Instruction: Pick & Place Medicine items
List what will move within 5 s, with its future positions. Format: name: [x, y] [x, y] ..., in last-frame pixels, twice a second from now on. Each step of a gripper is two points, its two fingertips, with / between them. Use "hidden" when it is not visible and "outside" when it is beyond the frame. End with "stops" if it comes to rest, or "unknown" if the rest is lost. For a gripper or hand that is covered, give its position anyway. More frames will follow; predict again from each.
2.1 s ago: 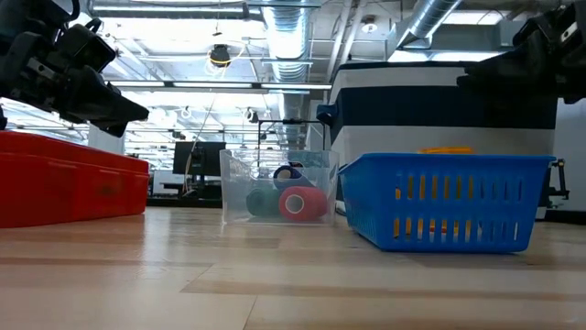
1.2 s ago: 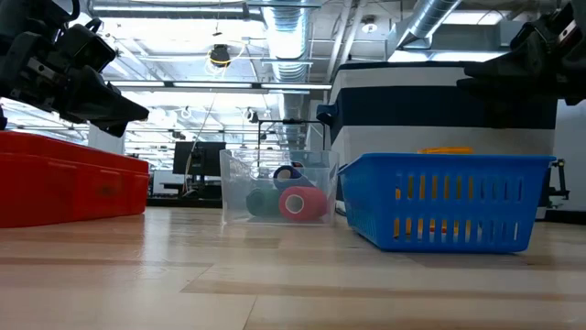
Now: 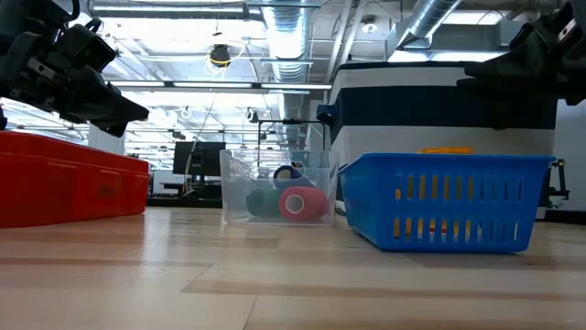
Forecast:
robot's left gripper: [147, 117]/[147, 117] [147, 117]/[147, 117] [147, 117]/[147, 117] [147, 117]/[147, 117] [147, 117]/[147, 117] [147, 118]/[147, 118] [148, 115]/[148, 115] [147, 112]/[147, 112] [148, 109]/[148, 109] [154, 99]/[154, 98] [154, 99]/[154, 99]

